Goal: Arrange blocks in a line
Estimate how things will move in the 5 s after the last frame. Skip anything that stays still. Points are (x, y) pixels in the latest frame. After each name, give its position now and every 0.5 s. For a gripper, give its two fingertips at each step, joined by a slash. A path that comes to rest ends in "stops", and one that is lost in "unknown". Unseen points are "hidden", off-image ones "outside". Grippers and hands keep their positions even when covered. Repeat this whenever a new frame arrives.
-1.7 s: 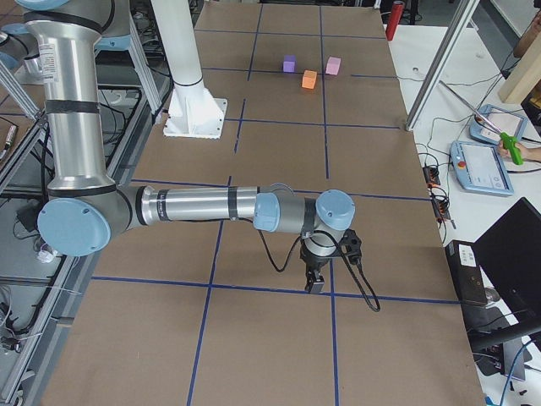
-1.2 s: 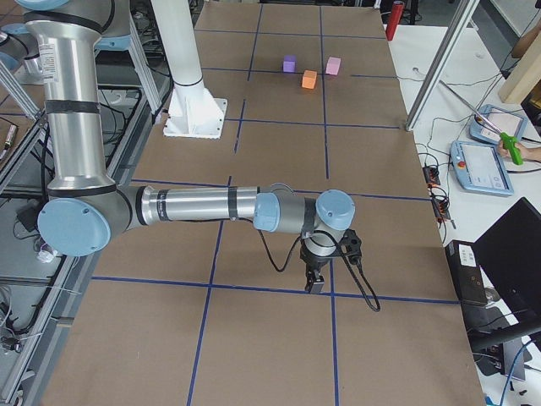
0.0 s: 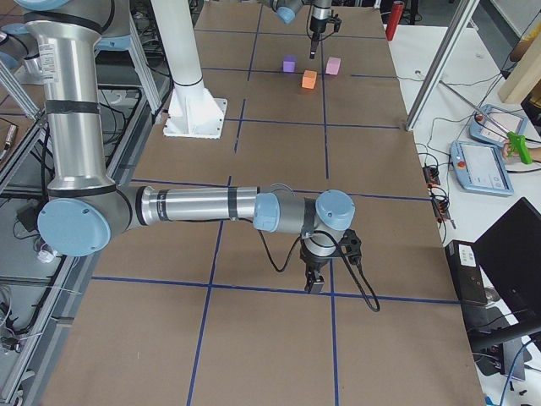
orange block: (309, 79) (309, 79) (309, 79) (309, 79) (309, 79) (309, 79) (310, 74) (313, 56) (315, 39) (316, 33) (315, 43)
robot's left gripper: (310, 54)/(308, 62) (308, 68)/(306, 76) (310, 71)/(308, 80) (308, 74)/(306, 82) (307, 76)/(305, 84) (308, 77)/(305, 86) (307, 80)/(305, 86) (311, 67)/(310, 72) (314, 39)/(312, 45) (313, 31)/(311, 36) (314, 41)/(313, 46)

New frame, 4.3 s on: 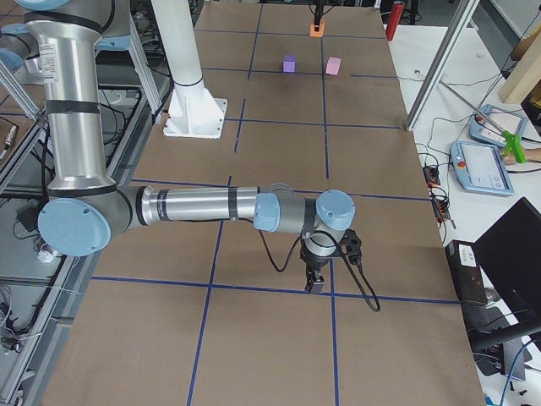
orange block: (317, 29) (316, 39) (314, 49) (313, 55) (311, 60) (310, 64) stops
robot's left gripper: (314, 30)/(313, 35) (313, 36)/(312, 41) (312, 49)/(311, 54) (310, 57)/(309, 62) (308, 63)/(307, 68) (307, 65)/(306, 70) (307, 63)/(306, 70) (308, 62)/(307, 70) (316, 46)/(315, 53) (322, 11)/(319, 19) outside

